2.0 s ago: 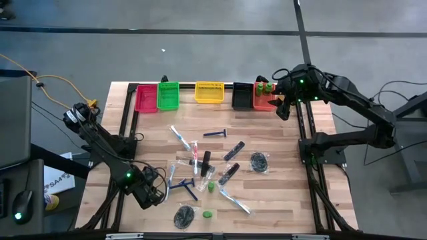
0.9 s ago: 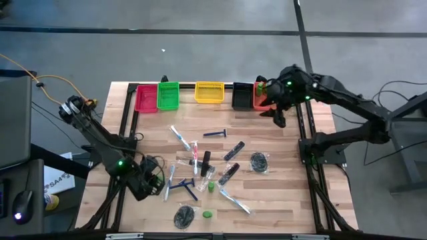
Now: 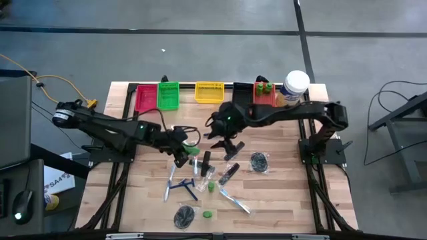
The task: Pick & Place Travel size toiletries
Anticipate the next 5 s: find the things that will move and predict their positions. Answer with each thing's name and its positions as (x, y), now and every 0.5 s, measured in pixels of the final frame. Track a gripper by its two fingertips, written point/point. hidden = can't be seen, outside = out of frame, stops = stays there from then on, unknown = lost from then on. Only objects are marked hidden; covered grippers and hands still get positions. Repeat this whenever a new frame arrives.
small green bottle: (191, 151) (192, 151) (193, 151) (194, 150) (194, 149) (193, 147) (195, 145) (209, 121) (215, 108) (222, 98) (237, 97)
robot's left gripper: (188, 151)/(189, 154) (188, 151)/(189, 154) (190, 150)/(192, 153) (193, 150)/(194, 153) (193, 149)/(194, 153) (191, 148)/(192, 152) (181, 145)/(185, 154) (173, 133)/(178, 139) (166, 131)/(171, 137) (162, 133)/(168, 138) (161, 131)/(166, 136)
robot's right gripper: (210, 148)/(208, 140) (197, 152)/(195, 144) (195, 155)/(193, 148) (192, 156)/(191, 150) (193, 153)/(192, 149) (194, 151)/(193, 148) (198, 149)/(197, 146) (210, 125)/(210, 122) (216, 113)/(216, 111) (222, 101)/(222, 99) (234, 102)/(235, 99)

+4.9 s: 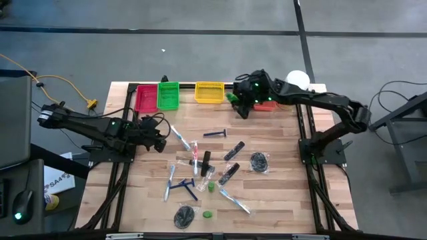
small green bottle: (233, 99) (254, 91) (263, 88) (264, 89) (262, 91) (261, 93) (261, 95) (260, 95) hidden (260, 96) (260, 96)
robot's left gripper: (161, 132)/(167, 136) (160, 128)/(166, 133) (160, 128)/(166, 132) (160, 128)/(166, 133) (160, 128)/(166, 133) (160, 128)/(166, 133) (160, 129)/(166, 133) (160, 129)/(166, 134) (160, 132)/(166, 136) (165, 135)/(170, 140) (168, 138)/(172, 142)
robot's right gripper: (231, 103)/(232, 100) (250, 94)/(252, 93) (262, 92)/(265, 92) (259, 94)/(262, 94) (259, 92)/(262, 92) (257, 92)/(261, 92) (255, 91)/(259, 90) (257, 88)/(261, 87) (257, 87)/(262, 85) (247, 111)/(250, 107) (243, 133)/(244, 127)

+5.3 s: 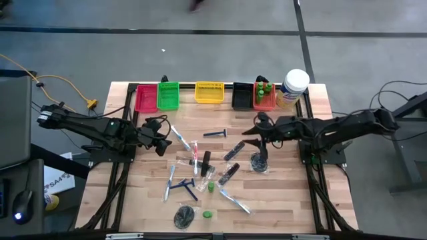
robot's left gripper: (168, 138)/(172, 142) (165, 138)/(169, 143) (158, 135)/(162, 140) (156, 135)/(160, 140) stops
robot's right gripper: (241, 141)/(241, 135) (232, 173)/(227, 161) (219, 186)/(211, 175) (217, 188)/(207, 181) (215, 188)/(205, 182) (214, 189)/(205, 183) (215, 190)/(207, 186) (213, 189)/(209, 186) (214, 188)/(210, 186) (214, 178)/(212, 173) (240, 131)/(242, 127)

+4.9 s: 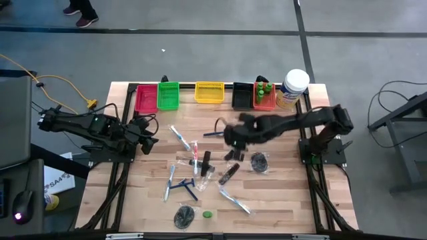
robot's right gripper: (233, 139)/(234, 135) (259, 108)/(263, 105) (264, 94)/(268, 92) (266, 93)/(270, 91) (265, 89)/(269, 88) (264, 92)/(268, 92) (265, 95)/(269, 95) (264, 97)/(268, 97) (265, 94)/(270, 94) (261, 95)/(270, 95) (261, 94)/(269, 94)

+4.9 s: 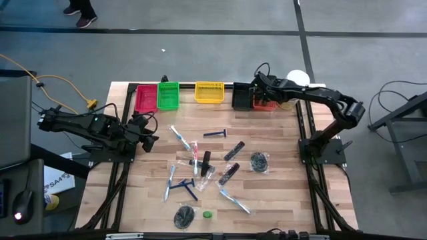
robot's left gripper: (155, 133)/(159, 138) (154, 133)/(159, 137) (154, 133)/(158, 138) (153, 134)/(157, 138) (150, 129)/(155, 134) (148, 128)/(152, 133) (149, 131)/(153, 134) (163, 131)/(166, 134) (185, 150)/(186, 155) (196, 156)/(197, 161) (204, 172)/(202, 181)
robot's right gripper: (261, 94)/(269, 94) (259, 98)/(268, 98) (249, 121)/(256, 117) (237, 160)/(239, 151) (231, 188)/(229, 177) (226, 201)/(222, 191) (224, 208)/(217, 195) (222, 200)/(221, 185) (242, 186)/(244, 174) (256, 166)/(261, 155) (271, 154)/(277, 143)

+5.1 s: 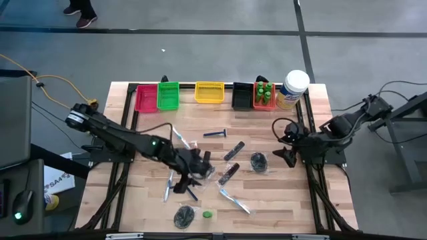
small green bottle: (207, 214) (207, 214) (207, 214) (207, 214) (207, 214) (207, 214) (207, 214) (207, 214) (207, 214) (207, 212) (217, 200)
robot's left gripper: (204, 176)/(201, 185) (199, 203)/(194, 211) (200, 207)/(196, 218) (205, 206)/(200, 219) (203, 208)/(198, 221) (204, 209)/(201, 221) (209, 210)/(205, 223) (211, 212)/(208, 225) (212, 213)/(209, 223) (211, 216)/(210, 220) (216, 200)/(216, 204)
robot's right gripper: (272, 152)/(278, 141) (274, 152)/(278, 141) (274, 153)/(278, 140) (274, 153)/(278, 141) (274, 153)/(278, 141) (274, 152)/(278, 141) (274, 153)/(278, 141) (274, 152)/(278, 141) (274, 153)/(278, 141) (274, 153)/(278, 141) (260, 160)/(263, 147)

